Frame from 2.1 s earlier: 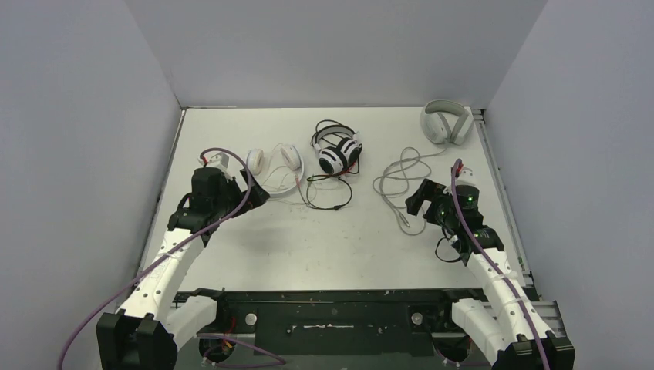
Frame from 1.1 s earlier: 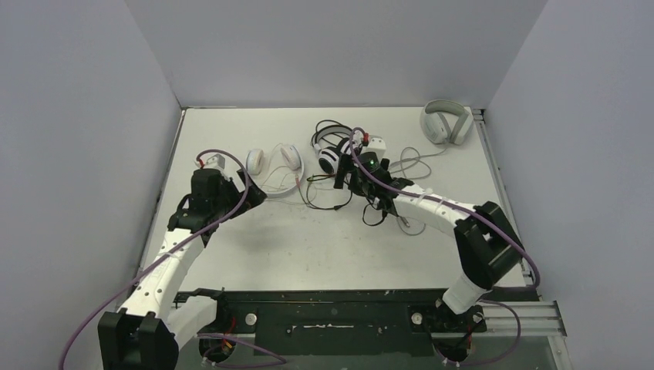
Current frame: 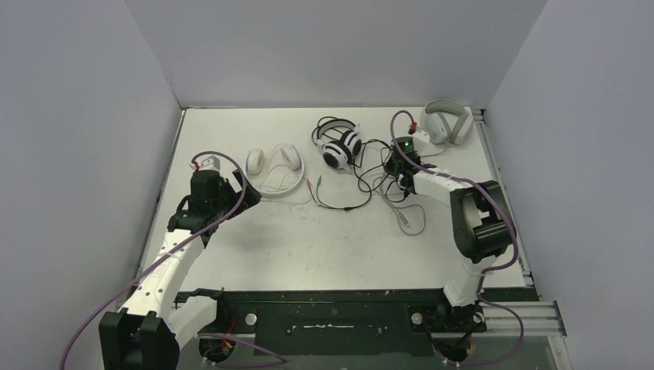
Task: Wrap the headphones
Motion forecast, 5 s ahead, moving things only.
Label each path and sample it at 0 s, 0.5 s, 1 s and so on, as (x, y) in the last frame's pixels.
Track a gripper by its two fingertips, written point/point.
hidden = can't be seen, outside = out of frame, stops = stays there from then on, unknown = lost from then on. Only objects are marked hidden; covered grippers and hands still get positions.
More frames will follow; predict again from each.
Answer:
white headphones with thin white cable: (275, 169) (275, 169) (275, 169) (275, 169) (275, 169) (280, 169) (289, 169) (306, 210) (334, 238) (344, 243) (344, 243)
robot's left gripper: (234, 208)/(260, 195) (247, 210)/(269, 193) (261, 214)/(275, 193) (265, 217)/(277, 195) (268, 202)/(275, 183) (267, 198)/(272, 184) (266, 192)/(268, 190) (264, 216)/(267, 216) (311, 221)/(321, 226) (304, 214)/(319, 221) (302, 230)/(314, 232)
robot's right gripper: (389, 165)/(392, 166) (354, 166)/(381, 167) (360, 192)/(368, 191) (396, 152)/(420, 158) (366, 155)/(394, 156) (380, 149)/(410, 152) (384, 154)/(415, 157) (374, 170)/(402, 169) (359, 204)/(386, 197) (366, 211)/(393, 204) (369, 210)/(396, 204)

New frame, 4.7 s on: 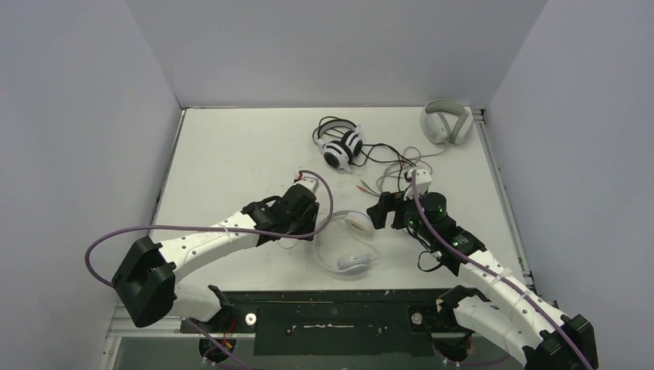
white headphones with thin white cable: (344, 243) (344, 243) (344, 242) (338, 236) (325, 226) (325, 213) (338, 206) (363, 213) (359, 229) (325, 221) (315, 191)
robot's left gripper: (301, 229)/(312, 232) (303, 235)/(315, 236) (309, 237)/(318, 239) (306, 215)/(309, 216) (285, 202)/(287, 204) (288, 190)/(291, 191) (303, 180)/(306, 181) (338, 184)/(340, 185) (336, 203)/(338, 205) (293, 202)/(296, 204) (278, 178)/(281, 179)
robot's right gripper: (368, 210)/(395, 204) (369, 210)/(397, 204) (369, 210)/(397, 204) (369, 203)/(397, 197) (367, 186)/(395, 173) (372, 201)/(400, 190) (351, 218)/(369, 199) (320, 218)/(331, 194) (348, 173)/(349, 172) (396, 138)/(399, 137) (386, 171)/(388, 170)

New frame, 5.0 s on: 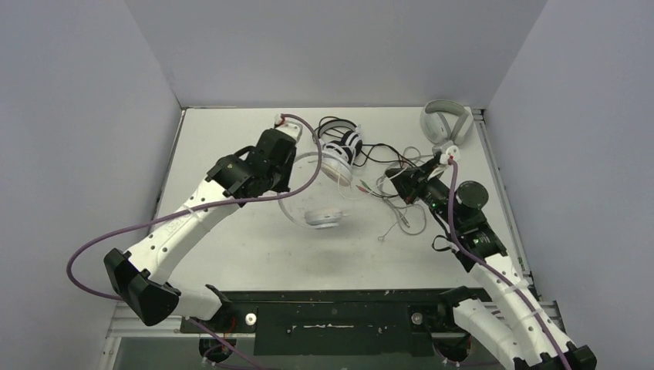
white headphones with thin white cable: (315, 190) (323, 206) (324, 208) (319, 198) (311, 186) (298, 176) (309, 149) (319, 164) (323, 164) (321, 173) (311, 193)
robot's left gripper: (279, 178)/(282, 179) (294, 187)/(296, 188) (298, 213)/(300, 214) (299, 199)/(302, 199) (273, 188)/(276, 188) (261, 183)/(264, 182) (276, 147)/(279, 147) (287, 160)/(290, 160) (291, 163)/(294, 163) (298, 159)/(301, 159) (283, 184)/(286, 185)
robot's right gripper: (386, 171)/(387, 170) (333, 163)/(335, 161) (367, 105)/(370, 105) (357, 145)/(359, 145) (385, 158)/(387, 157) (418, 169)/(420, 169) (386, 182)/(417, 182) (368, 194)/(390, 175) (355, 208)/(369, 183) (342, 200)/(348, 191) (356, 173)/(358, 171)

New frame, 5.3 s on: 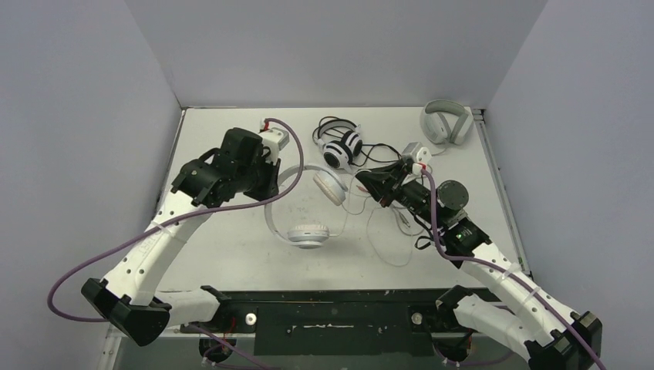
white headphones with thin white cable: (306, 205) (313, 217) (324, 224) (333, 224) (344, 204) (357, 167) (346, 162) (349, 168) (349, 168) (340, 173) (321, 172)
robot's left gripper: (274, 190)/(277, 192) (284, 200)/(287, 201) (300, 207)/(302, 209) (309, 210)/(311, 212) (317, 182)/(320, 183) (327, 154)/(329, 155) (314, 153)/(316, 153) (318, 159)/(321, 159) (322, 160)/(324, 160) (304, 172)/(307, 173) (292, 163)/(295, 164)
robot's right gripper: (356, 172)/(357, 170) (341, 165)/(342, 163) (335, 164)/(337, 161) (345, 164)/(350, 159) (337, 183)/(345, 173) (330, 191)/(339, 177) (336, 208)/(348, 182) (330, 198)/(343, 175) (313, 178)/(318, 166) (368, 148)/(369, 147) (379, 157)/(381, 157)

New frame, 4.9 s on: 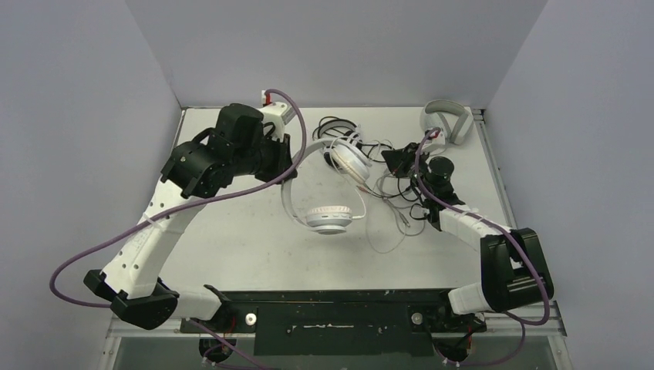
white headphones with thin white cable: (325, 185) (302, 113) (296, 118) (291, 124) (289, 137) (302, 179) (311, 191) (307, 190) (291, 165) (258, 97) (254, 85)
robot's left gripper: (293, 171)/(295, 172) (266, 115)/(269, 115) (235, 105)/(237, 104) (223, 112)/(226, 111) (252, 133)/(255, 133) (271, 162)/(274, 163) (286, 176)/(289, 178) (285, 185)/(288, 187) (266, 178)/(269, 178) (233, 116)/(235, 115) (224, 106)/(226, 104)
robot's right gripper: (382, 152)/(384, 152) (346, 192)/(348, 191) (326, 226)/(327, 225) (310, 228)/(310, 226) (298, 203)/(299, 201) (333, 161)/(334, 159) (343, 153)/(345, 151) (350, 154)/(352, 152) (344, 164)/(345, 162) (343, 218)/(344, 216) (353, 221)/(355, 219)

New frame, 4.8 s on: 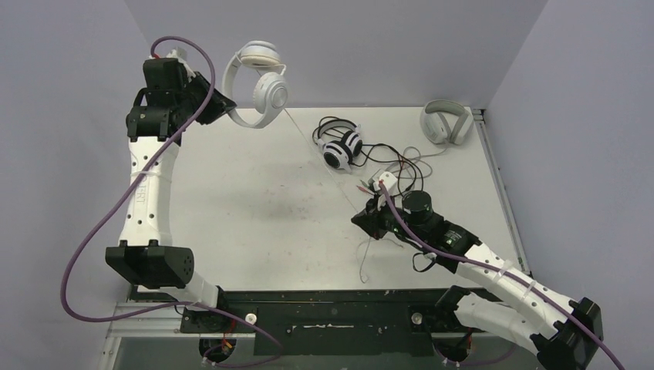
white headphones with thin white cable: (256, 85) (250, 84) (259, 99) (292, 129) (302, 161) (315, 183) (320, 202) (314, 211) (311, 198) (294, 147) (272, 105)
robot's left gripper: (231, 106)/(233, 104) (224, 103)/(225, 100) (223, 121)/(226, 119) (262, 120)/(265, 120) (271, 150)/(273, 151) (292, 168)/(295, 169) (297, 180)/(299, 182) (291, 194)/(293, 196) (284, 188)/(287, 188) (259, 161)/(262, 160) (249, 126)/(251, 124)
robot's right gripper: (352, 219)/(353, 218) (348, 229)/(349, 228) (317, 235)/(317, 232) (308, 210)/(309, 207) (318, 164)/(320, 162) (325, 156)/(327, 154) (351, 146)/(353, 145) (358, 152)/(360, 150) (343, 161)/(345, 159) (324, 178)/(325, 175) (320, 235)/(321, 233)

